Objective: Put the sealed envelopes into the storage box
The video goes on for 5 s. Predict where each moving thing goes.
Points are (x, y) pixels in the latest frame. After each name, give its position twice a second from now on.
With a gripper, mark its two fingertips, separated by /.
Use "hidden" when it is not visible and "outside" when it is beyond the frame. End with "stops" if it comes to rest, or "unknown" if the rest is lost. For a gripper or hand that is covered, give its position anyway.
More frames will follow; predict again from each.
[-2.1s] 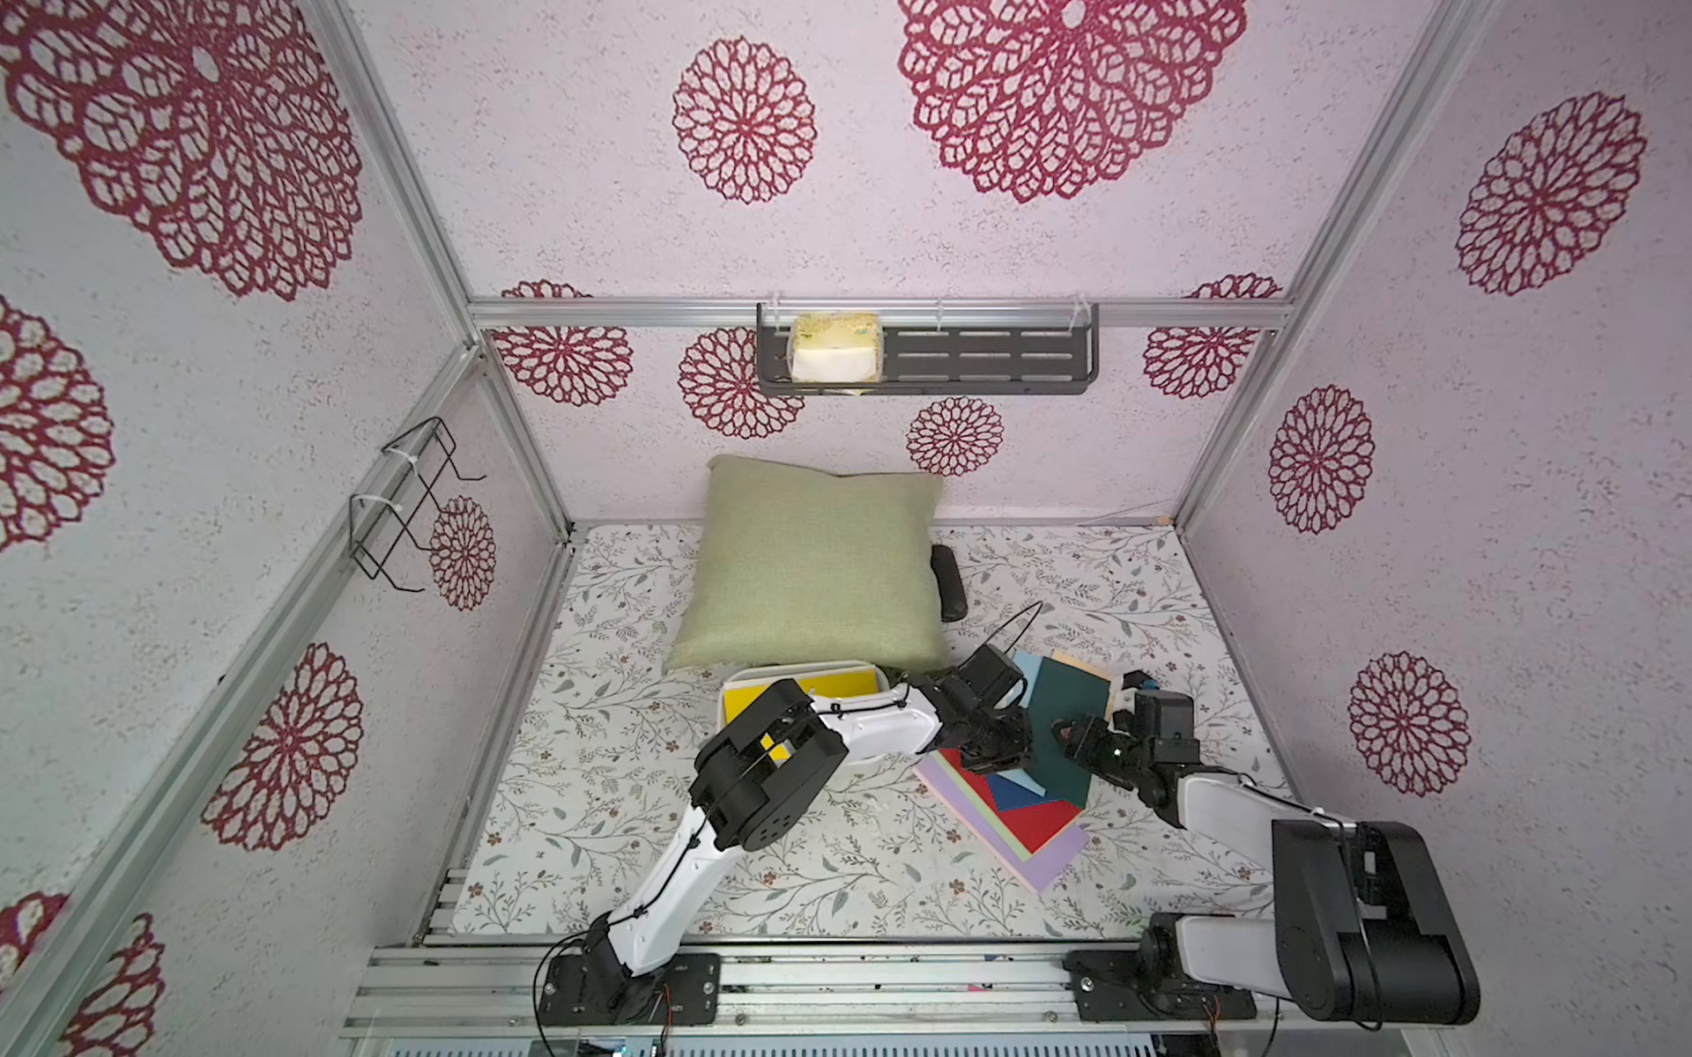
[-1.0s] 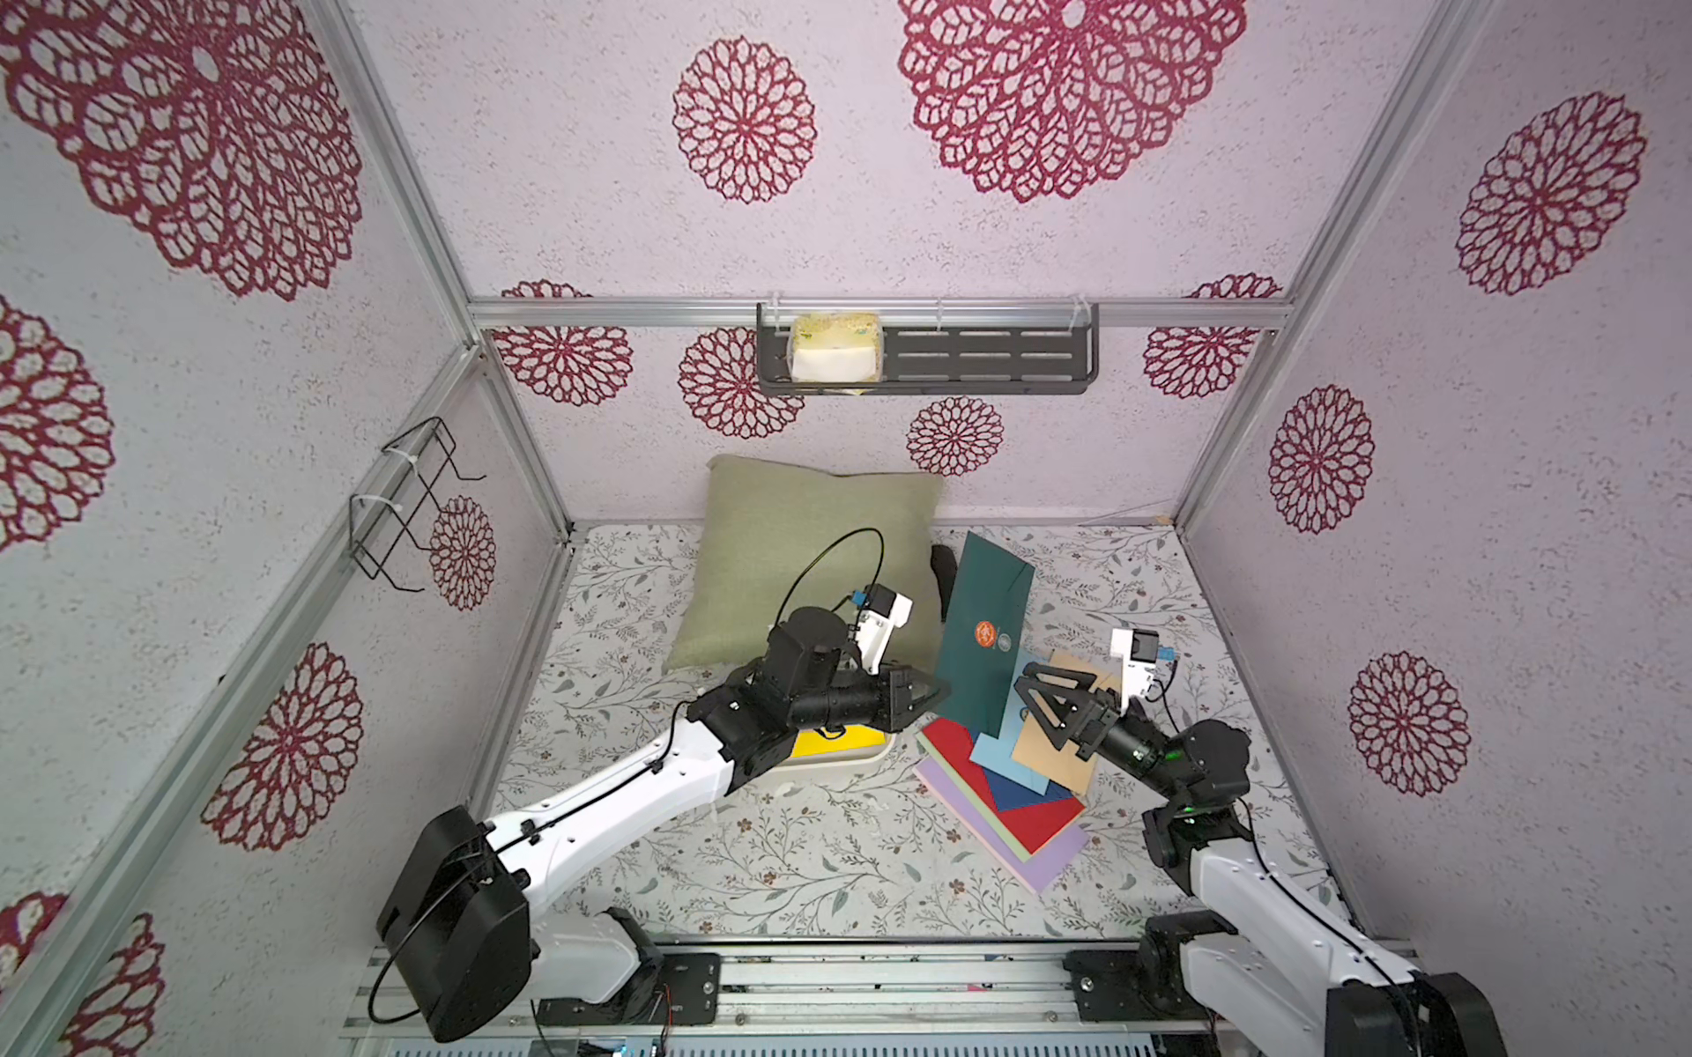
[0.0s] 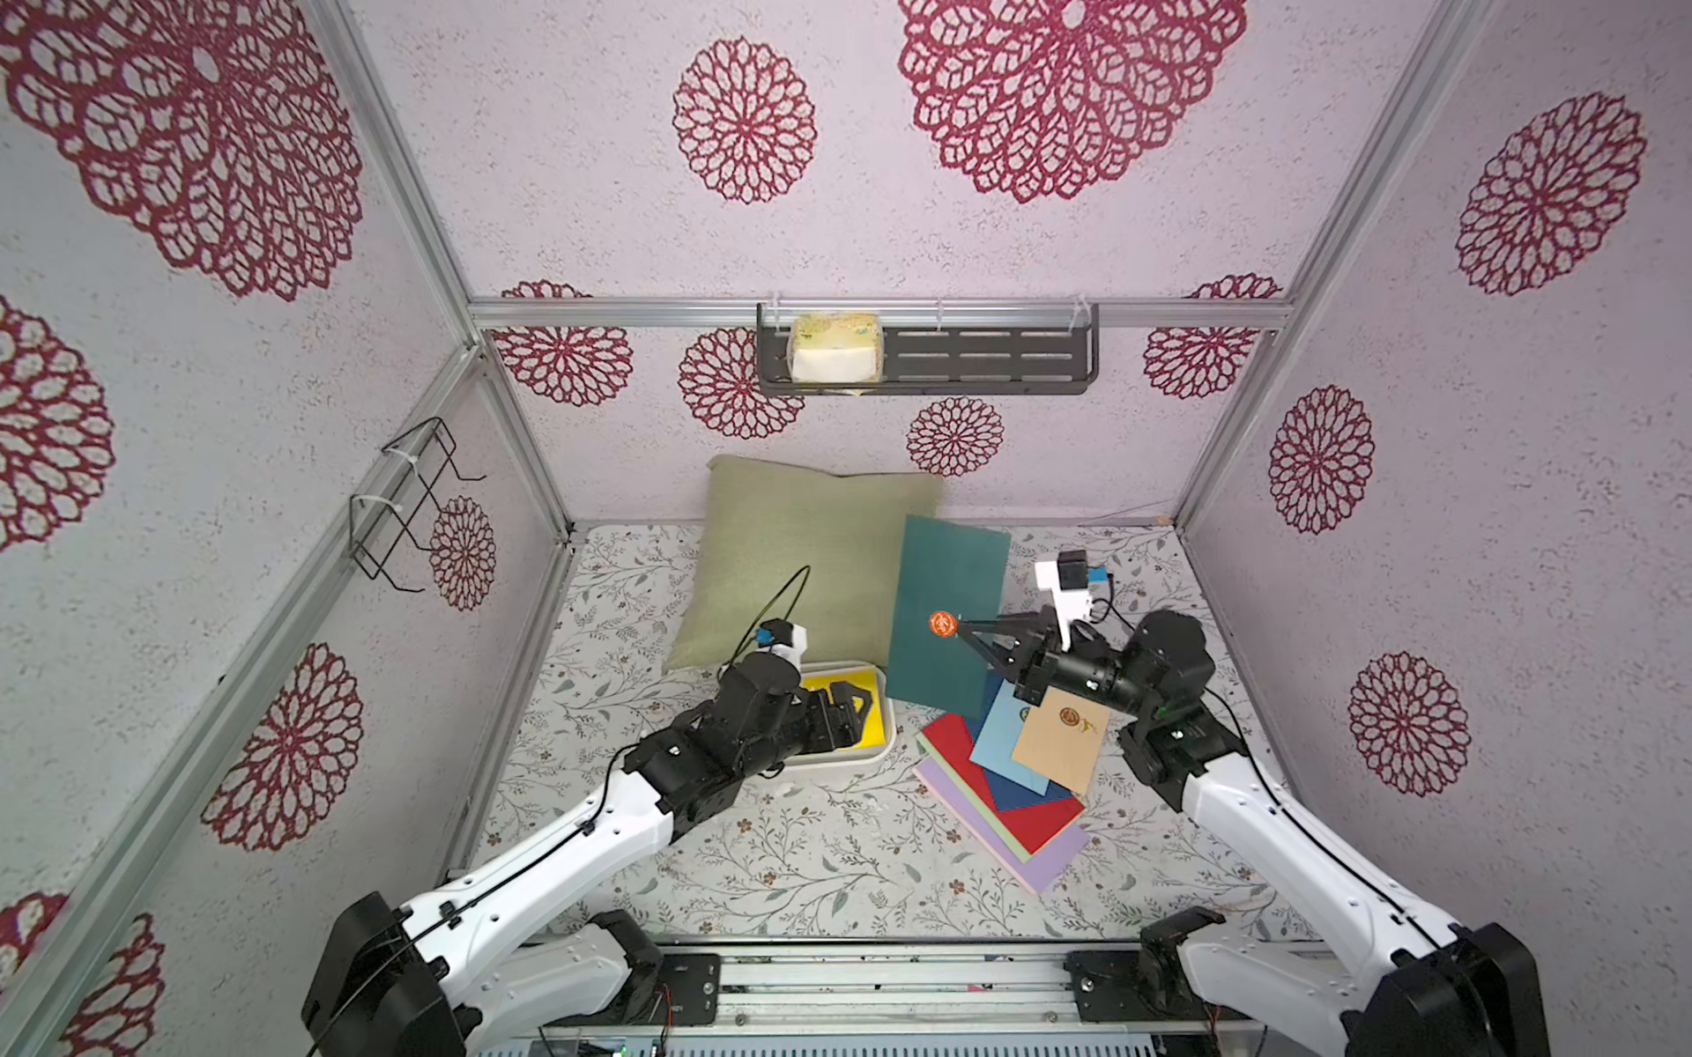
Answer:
dark green envelope: (947, 616) (841, 659) (801, 695) (806, 727) stops
robot's left gripper: (818, 706)/(869, 697) (639, 759)/(697, 721) (632, 773)/(692, 733) (639, 773)/(698, 734) (641, 773)/(700, 735) (680, 756)/(736, 727) (854, 706)/(906, 700) (984, 719)/(1032, 717) (998, 739)/(1043, 733) (1013, 742)/(1055, 732) (1036, 736)/(1052, 731)
robot's right gripper: (959, 626)/(959, 625) (830, 648)/(830, 646) (820, 698)/(820, 696) (815, 728)/(814, 726) (807, 721)/(803, 687) (834, 675)/(850, 642) (1053, 700)/(1089, 709) (1072, 717)/(1100, 736) (1066, 724)/(1093, 743) stops

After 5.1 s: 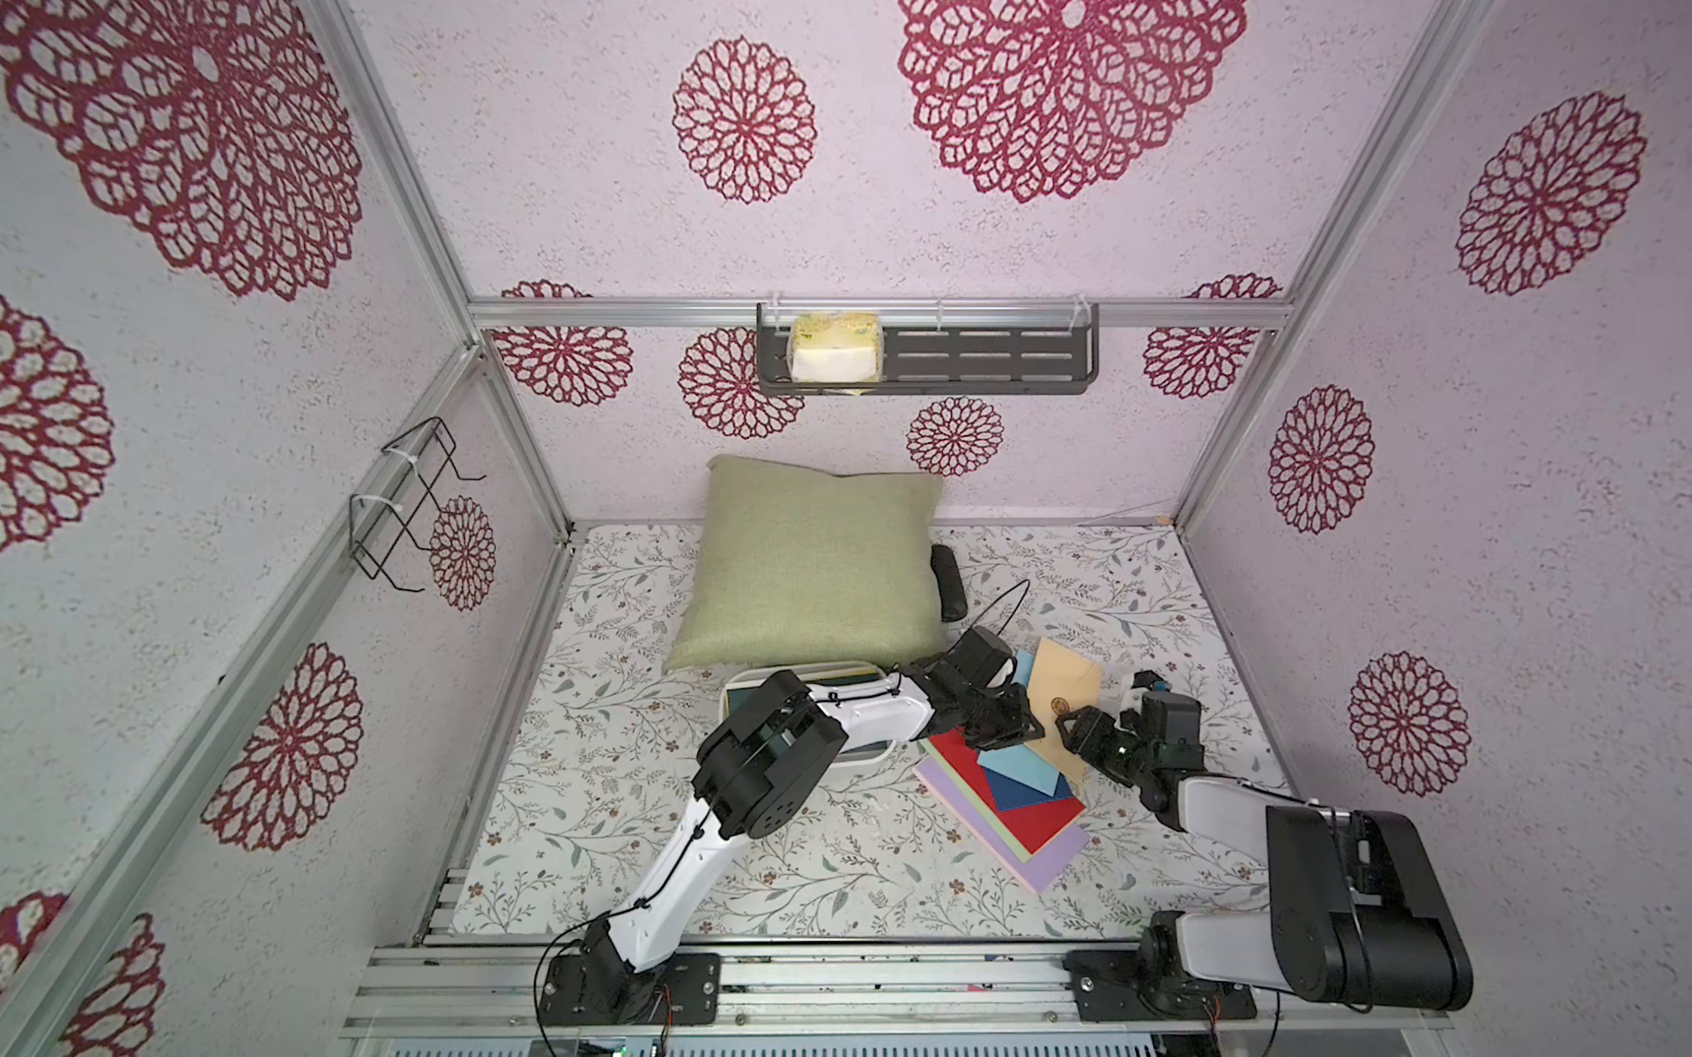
tan envelope: (1060, 706) (1010, 666) (991, 642) (998, 636) (912, 620) (822, 670) (803, 717) stops
light blue envelope: (1031, 721) (999, 719) stops
robot's left gripper: (1039, 736)/(1046, 734) (997, 695)/(999, 694) (955, 690)/(957, 690) (949, 693)/(951, 693) (741, 692)/(788, 673) (631, 737)/(683, 702) (630, 750)/(684, 715) (635, 755)/(689, 720) (637, 756)/(691, 722) (678, 741)/(727, 714) (847, 701)/(896, 695)
robot's right gripper: (1057, 720)/(1082, 737) (1054, 675)/(1093, 696) (1004, 672)/(1021, 661) (1005, 659)/(1005, 659) (938, 624)/(939, 622) (836, 678)/(837, 676) (833, 720)/(832, 717) (826, 729)/(826, 727) (816, 725)/(812, 695) (840, 670)/(856, 639) (1013, 680)/(1046, 681)

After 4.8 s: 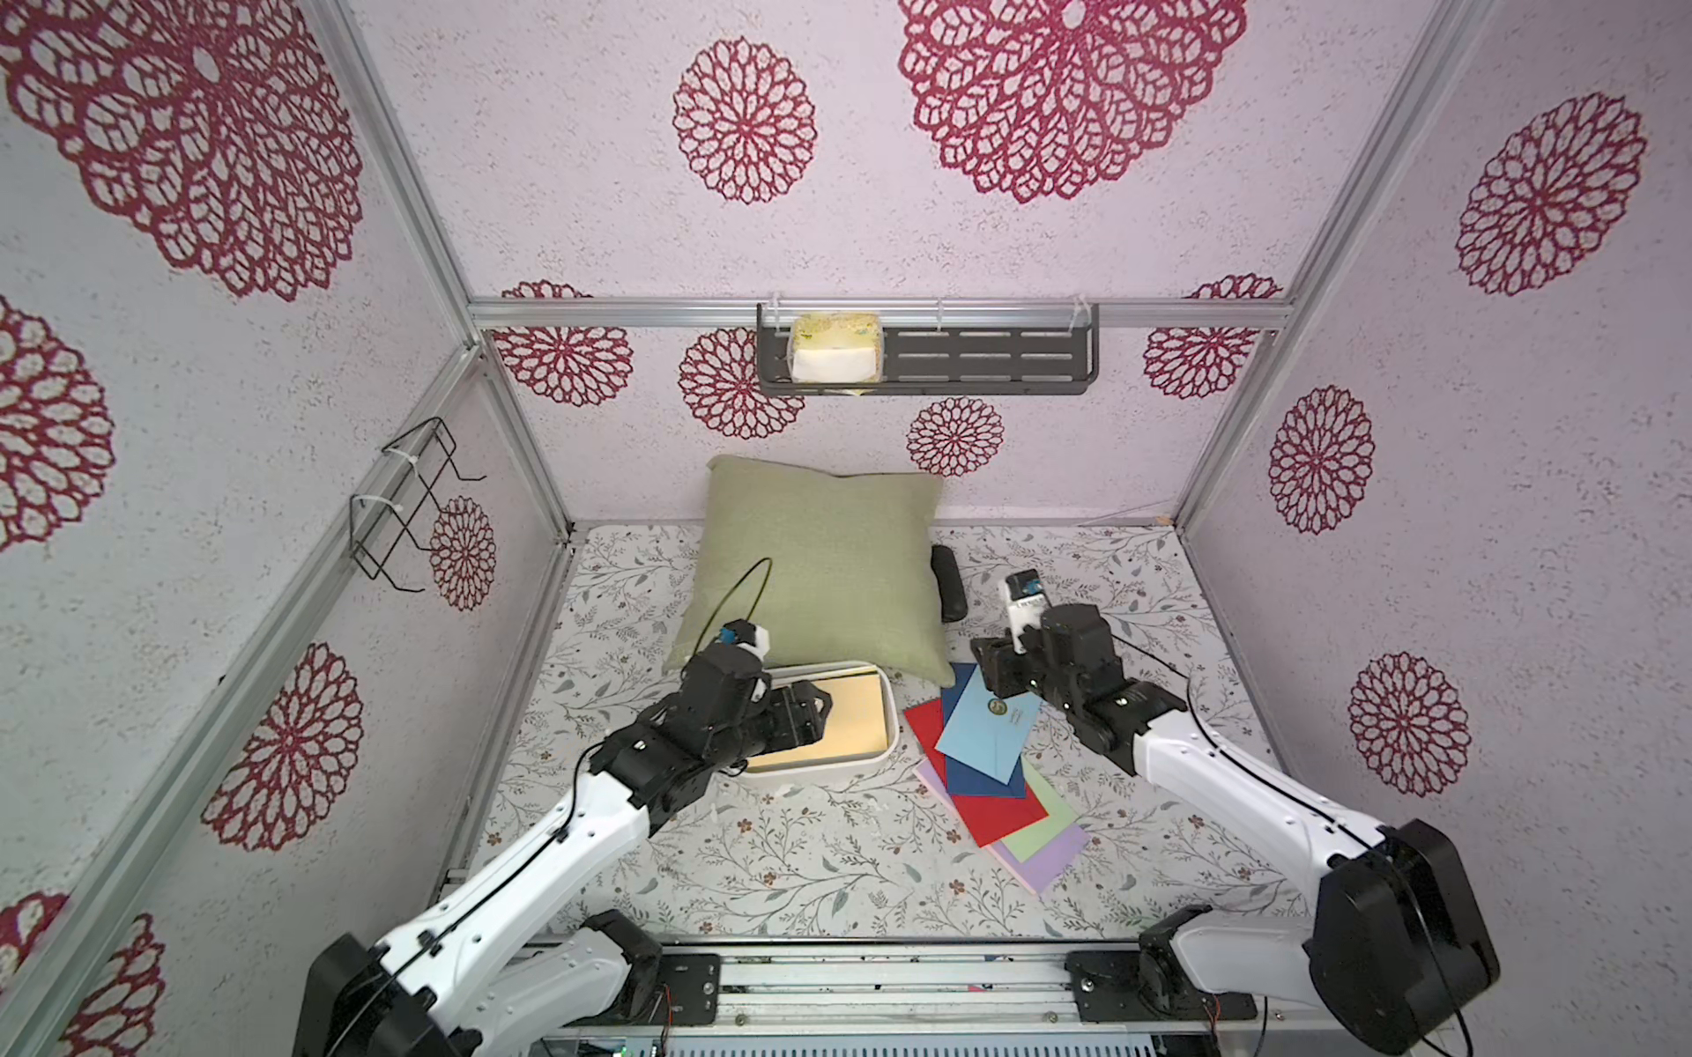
light blue envelope: (994, 716) (996, 713) (997, 711) (997, 711) (1002, 710) (1000, 705) (981, 683) (953, 653) (940, 641) (941, 645) (897, 649)
robot's left gripper: (781, 713)/(830, 701) (931, 699)/(979, 697) (930, 728)/(976, 725) (945, 736)/(987, 731) (976, 734)/(1012, 723) (993, 730)/(995, 729) (963, 691)/(965, 691) (927, 684)/(929, 685) (918, 694)/(919, 695) (910, 702)/(911, 703) (792, 690)/(846, 681)
robot's right gripper: (970, 644)/(1004, 635) (1028, 712)/(1057, 722) (1009, 718)/(1032, 730) (1005, 722)/(1027, 733) (1004, 720)/(1026, 731) (1003, 719)/(1024, 730) (1012, 672)/(1036, 676) (986, 676)/(991, 659) (969, 671)/(969, 654) (963, 665)/(961, 658) (932, 642)/(933, 641)

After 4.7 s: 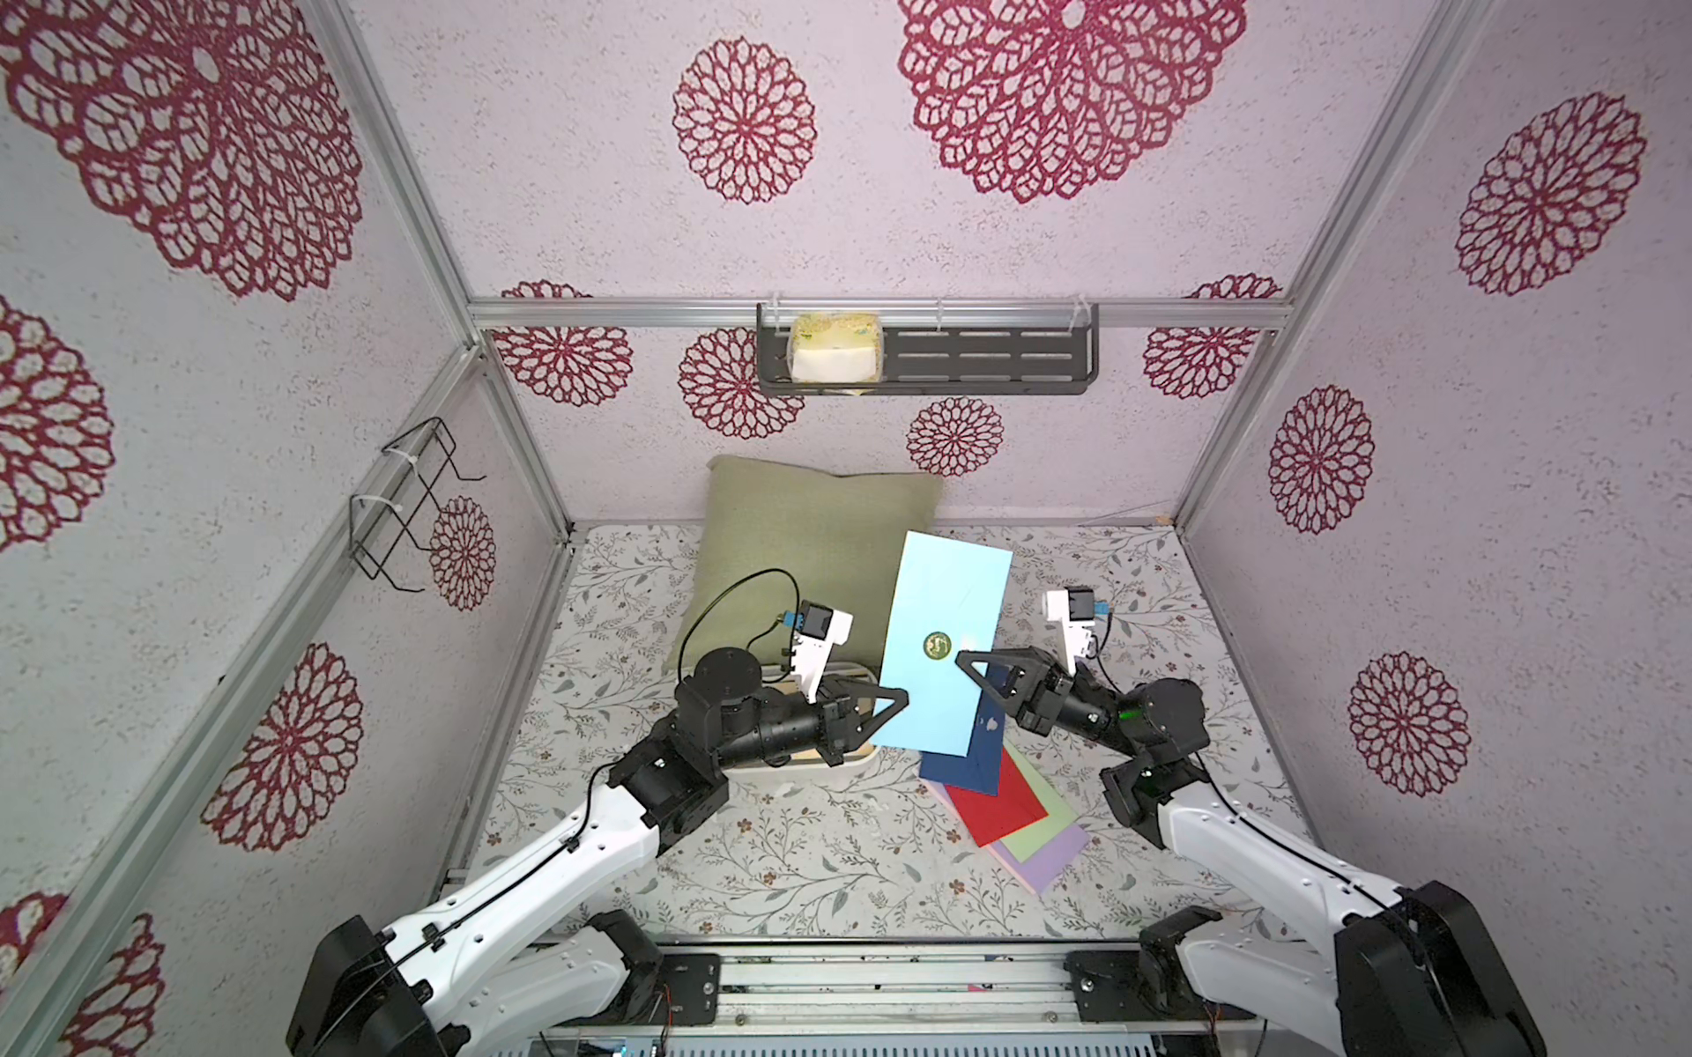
light blue envelope: (941, 645) (875, 651) (819, 681) (793, 710) stops
robot's left gripper: (904, 698)/(906, 699) (703, 712)/(759, 685) (629, 741)/(688, 705) (623, 749)/(683, 712) (621, 751)/(681, 713) (627, 753)/(687, 717) (714, 730)/(766, 710) (891, 703)/(945, 704) (922, 731)/(973, 730) (923, 746)/(972, 742) (924, 749)/(972, 744)
robot's right gripper: (958, 657)/(958, 656) (903, 650)/(903, 649) (822, 678)/(822, 676) (816, 704)/(816, 701) (810, 722)/(809, 718) (803, 707)/(804, 678) (885, 657)/(910, 632) (978, 715)/(1006, 714) (973, 729)/(996, 731) stops

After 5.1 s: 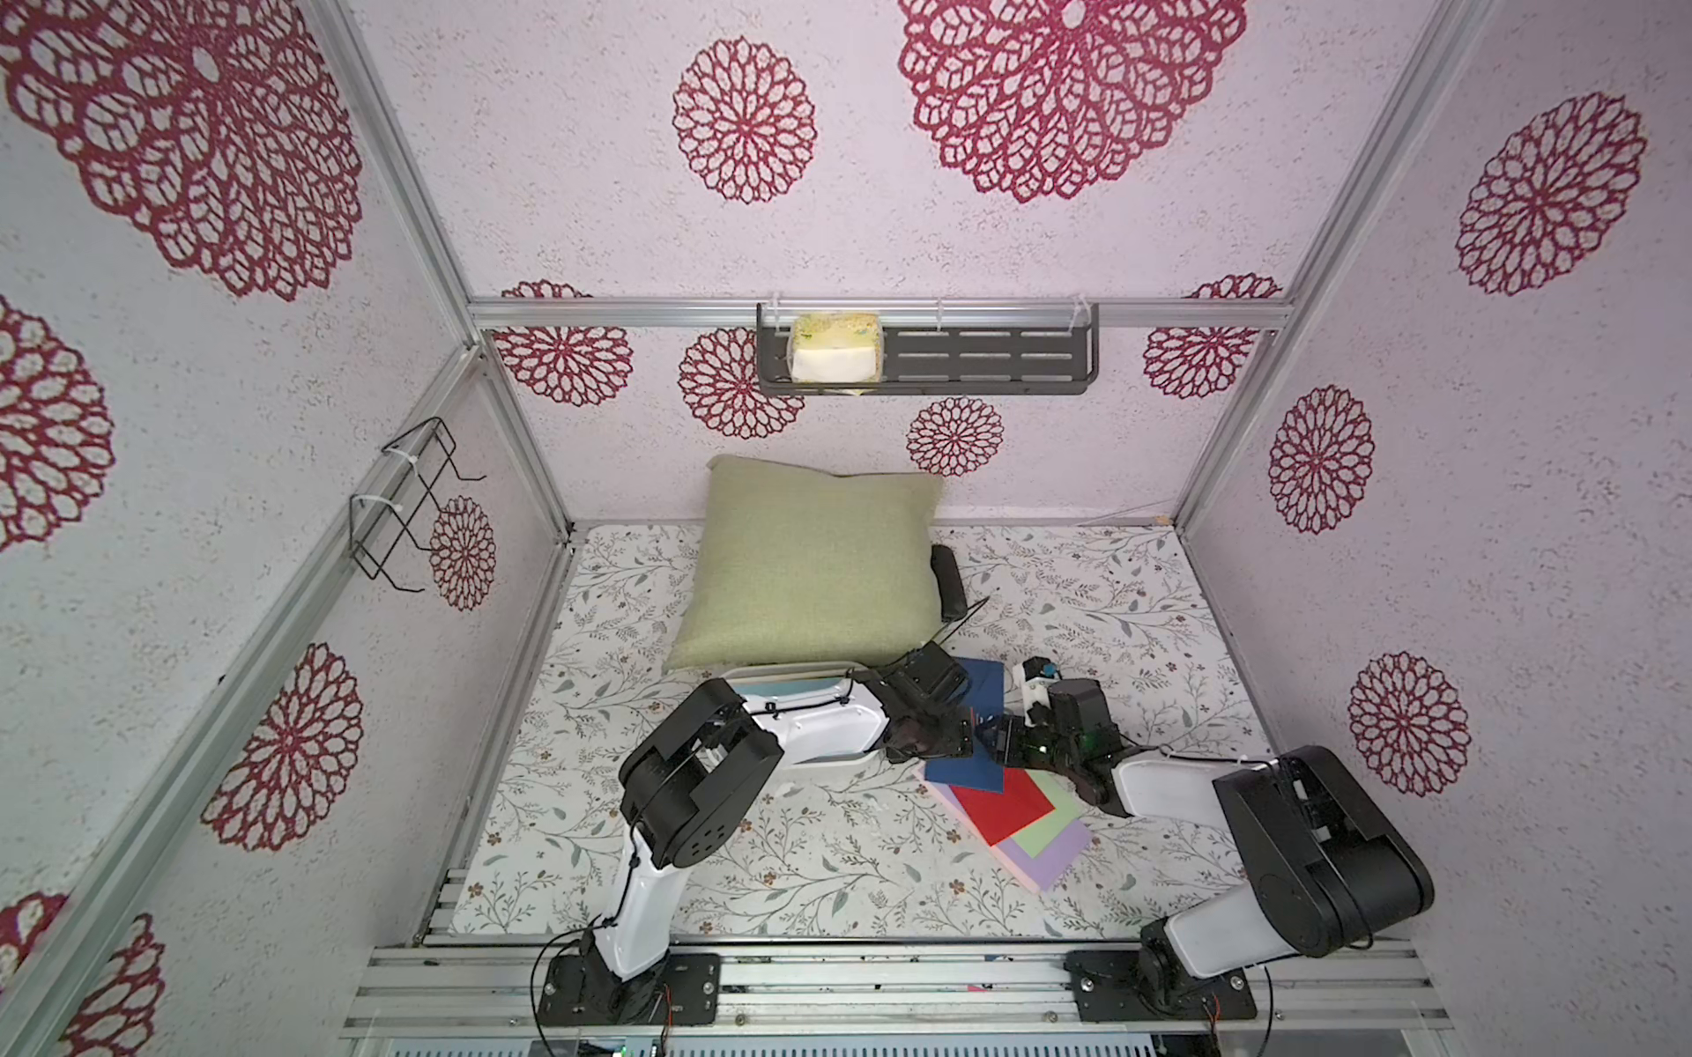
dark blue envelope: (965, 724) (969, 722) (979, 715) (981, 717) (982, 718) (990, 717) (998, 713) (991, 687) (971, 647) (949, 639) (905, 629)
robot's left gripper: (924, 750)/(972, 744) (936, 753)/(983, 746) (959, 731)/(999, 725) (952, 740)/(980, 735) (957, 746)/(974, 742) (967, 743)/(979, 739) (974, 738)/(976, 738) (973, 707)/(975, 707) (942, 676)/(944, 676) (934, 687)/(935, 687) (869, 677)/(912, 681)
robot's right gripper: (978, 731)/(997, 733) (979, 730)/(999, 732) (981, 729)/(1000, 731) (983, 729)/(1002, 731) (984, 729)/(1002, 731) (985, 730)/(1003, 733) (986, 730)/(1003, 733) (1014, 695)/(1043, 699) (1016, 698)/(1042, 694) (1007, 688)/(1007, 681) (1002, 656)/(1002, 655)

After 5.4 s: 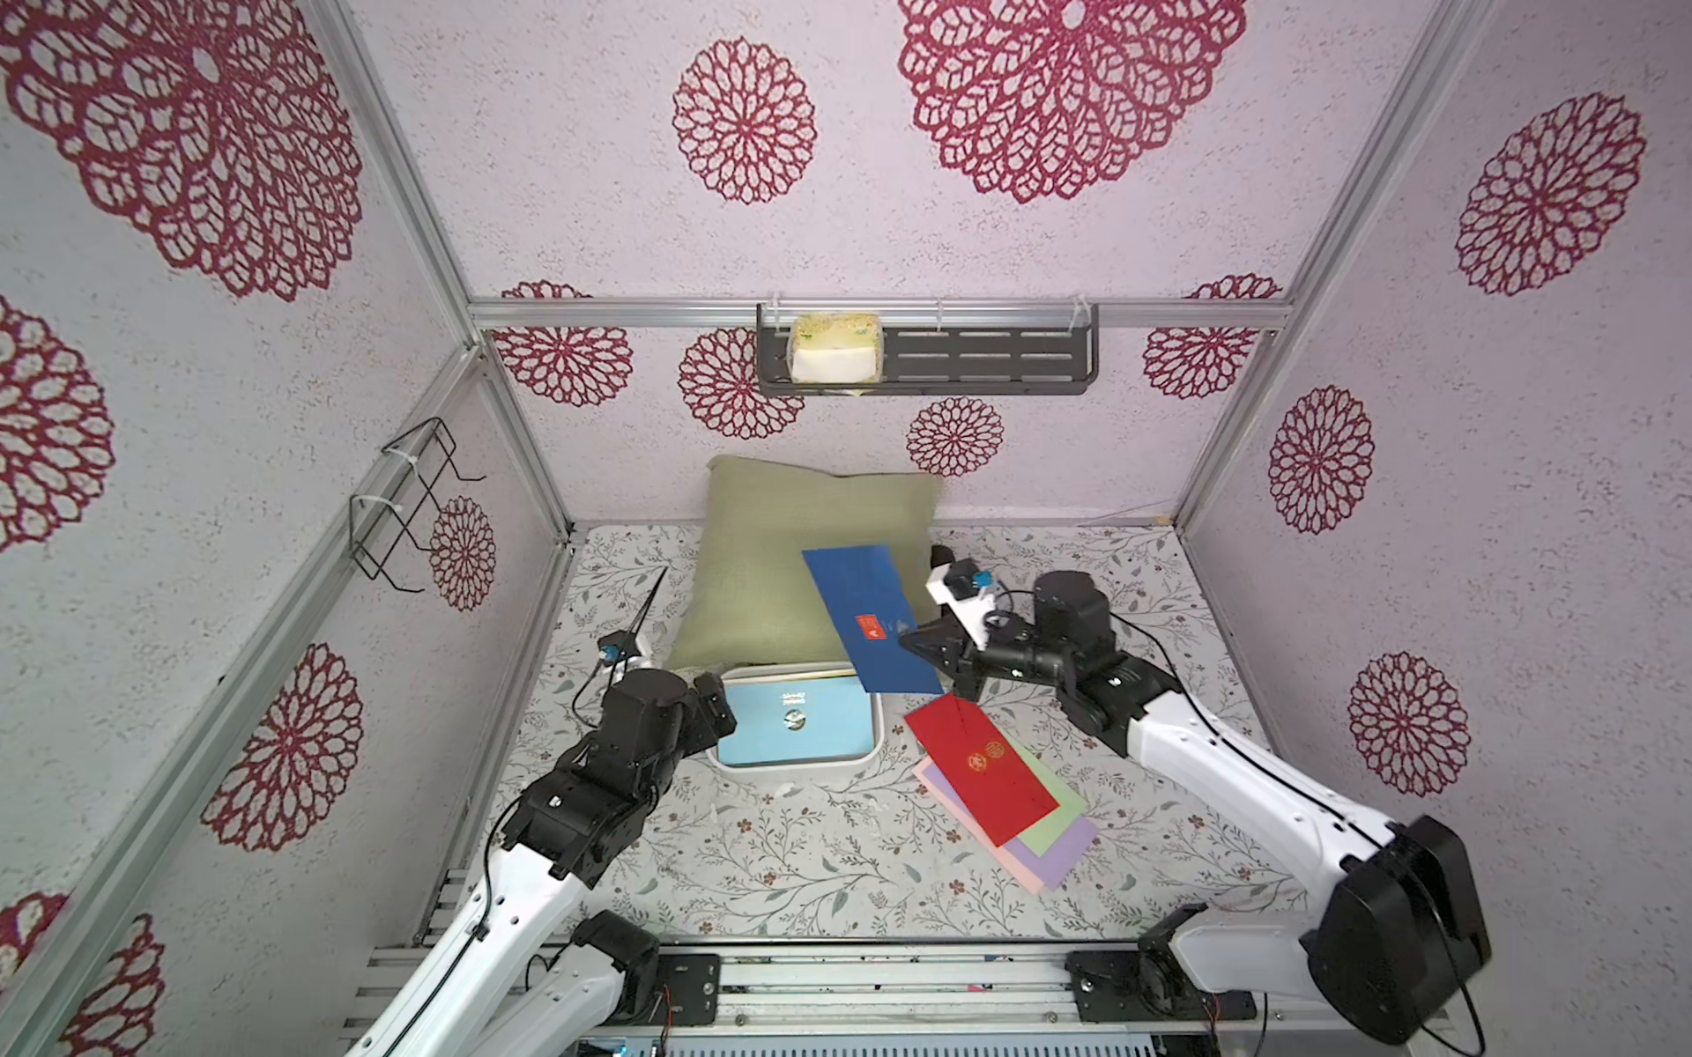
dark blue envelope: (870, 621) (841, 662) (813, 702) (796, 726) stops
robot's left gripper: (658, 708)/(721, 682) (612, 736)/(678, 704) (612, 737)/(677, 705) (612, 738)/(677, 706) (623, 737)/(689, 708) (753, 725)/(810, 714) (914, 745)/(966, 743) (943, 774)/(975, 772) stops
robot's right gripper: (901, 639)/(902, 637) (827, 685)/(827, 683) (823, 712)/(823, 710) (818, 731)/(816, 718) (803, 705)/(805, 670) (948, 662)/(982, 644) (1001, 746)/(1033, 749) (992, 749)/(1019, 753) (995, 748)/(1022, 754) (984, 752)/(1006, 759) (981, 759)/(997, 766)

